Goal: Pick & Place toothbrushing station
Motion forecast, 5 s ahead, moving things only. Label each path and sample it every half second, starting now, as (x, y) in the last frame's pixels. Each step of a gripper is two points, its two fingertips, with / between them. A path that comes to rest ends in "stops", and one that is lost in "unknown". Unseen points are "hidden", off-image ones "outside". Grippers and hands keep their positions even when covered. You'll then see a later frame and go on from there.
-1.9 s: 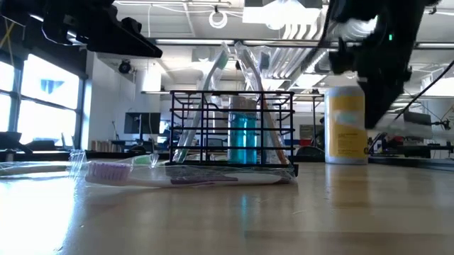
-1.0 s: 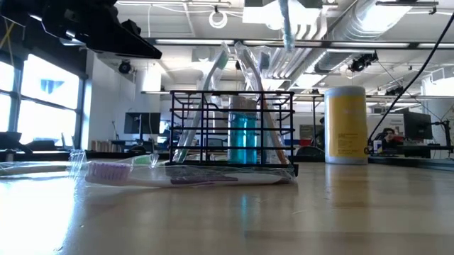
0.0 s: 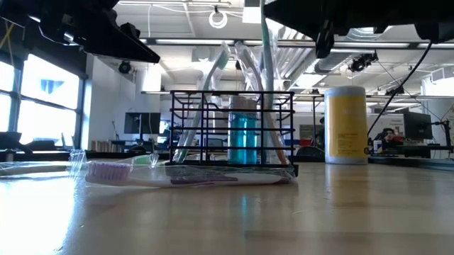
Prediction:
wrapped teal toothbrush: (267, 51) (262, 68) (260, 80) (261, 90) stops
robot's left gripper: (159, 57)/(151, 56) (159, 58)/(151, 57) (159, 57)/(151, 56) (159, 57)/(151, 56) (159, 57)/(151, 56) (159, 57)/(152, 56) (159, 57)/(152, 56) (157, 58)/(150, 55) (170, 37)/(168, 33) (183, 103)/(186, 101) (190, 150)/(194, 148)
robot's right gripper: (264, 12)/(264, 12) (258, 28)/(258, 28) (253, 49)/(253, 49) (252, 57)/(252, 57) (252, 61)/(252, 61) (253, 59)/(254, 62) (255, 51)/(257, 62) outside/(292, 7) outside outside outside

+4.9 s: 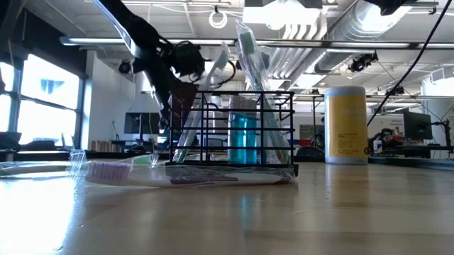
wrapped green toothbrush: (189, 160) (189, 160) (189, 160) (185, 152) (185, 116) (188, 101) (179, 151) (177, 161) stops
robot's left gripper: (191, 144)/(194, 142) (186, 164)/(190, 162) (180, 166)/(180, 166) (182, 154)/(183, 154) (193, 110)/(193, 110) (187, 41)/(187, 41) (182, 9)/(182, 9) (176, 65)/(177, 64) (175, 90)/(176, 89) (173, 91)/(177, 89) (171, 113)/(179, 112)

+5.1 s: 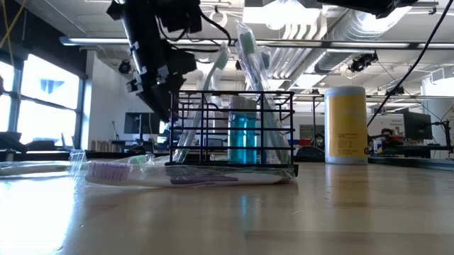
wrapped green toothbrush: (177, 161) (177, 161) (177, 161) (177, 161) (177, 161) (177, 161) (177, 161) (174, 161) (174, 137) (179, 97) (180, 12)
wrapped green and white toothbrush: (72, 166) (72, 166) (72, 166) (72, 166) (72, 166) (72, 166) (72, 166) (69, 166) (61, 166) stops
robot's left gripper: (168, 120)/(176, 120) (164, 140)/(172, 142) (171, 147)/(179, 148) (167, 141)/(175, 142) (161, 145)/(173, 144) (166, 145)/(179, 143) (163, 161)/(177, 160) (159, 172)/(165, 172) (168, 163)/(168, 163) (189, 99)/(189, 99) (203, 5)/(203, 5)

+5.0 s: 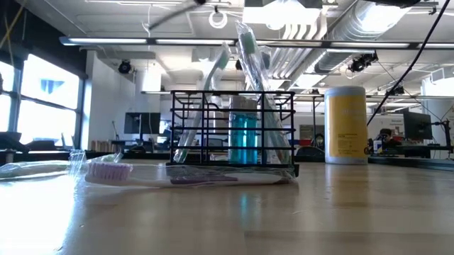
wrapped green toothbrush: (180, 12) (139, 14) (161, 21) (183, 27) (199, 43) (204, 64) (204, 84) (203, 91) (203, 93) (201, 98) (198, 102)
robot's left gripper: (203, 5)/(203, 5) outside outside outside outside (214, 20)/(214, 20) (219, 56)/(219, 56) (219, 60)/(219, 60) (218, 64)/(218, 64) (217, 67)/(218, 65) (218, 60)/(220, 54)
robot's right gripper: outside outside outside/(320, 8) (309, 11)/(307, 21) (306, 14)/(304, 24) stops

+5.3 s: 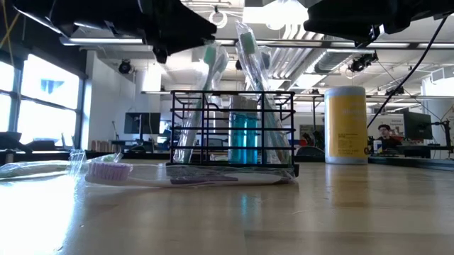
wrapped green and white toothbrush: (58, 167) (58, 167) (58, 167) (58, 167) (58, 167) (58, 167) (58, 167) (62, 163) (75, 145) (105, 78) (146, 17)
robot's left gripper: (215, 38)/(217, 30) (208, 15)/(210, 9) (126, 24)/(127, 18) (91, 81)/(96, 81) (96, 123)/(103, 121) (93, 146)/(101, 144) (89, 159)/(99, 158) (80, 176)/(85, 178) (101, 163)/(101, 163) (148, 67)/(148, 67) outside
robot's right gripper: (307, 17)/(304, 27) (308, 18)/(304, 29) (309, 19)/(305, 30) (305, 22)/(302, 32) (305, 22)/(302, 32) (305, 22)/(302, 32) (305, 22)/(302, 32) (306, 23)/(302, 33) (306, 24)/(302, 34) (306, 28)/(303, 38) (308, 27)/(304, 37)

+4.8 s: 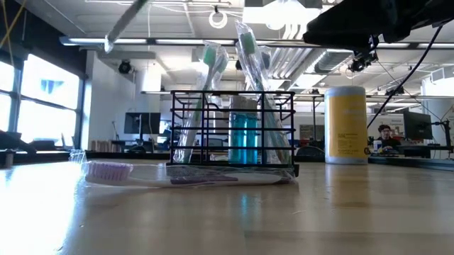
wrapped green and white toothbrush: (128, 18) (173, 15) (190, 24) (188, 40) (188, 60) (194, 82) (195, 89) (193, 87) (191, 86) (194, 87) (197, 90)
robot's left gripper: outside outside outside outside (201, 25)/(201, 24) (207, 47)/(207, 47) (208, 60)/(208, 58) (206, 63)/(206, 61) (204, 57)/(202, 55) (207, 61)/(204, 55) (215, 55)/(211, 47)
robot's right gripper: (307, 30)/(304, 40) (302, 31)/(299, 41) (300, 34)/(295, 44) stops

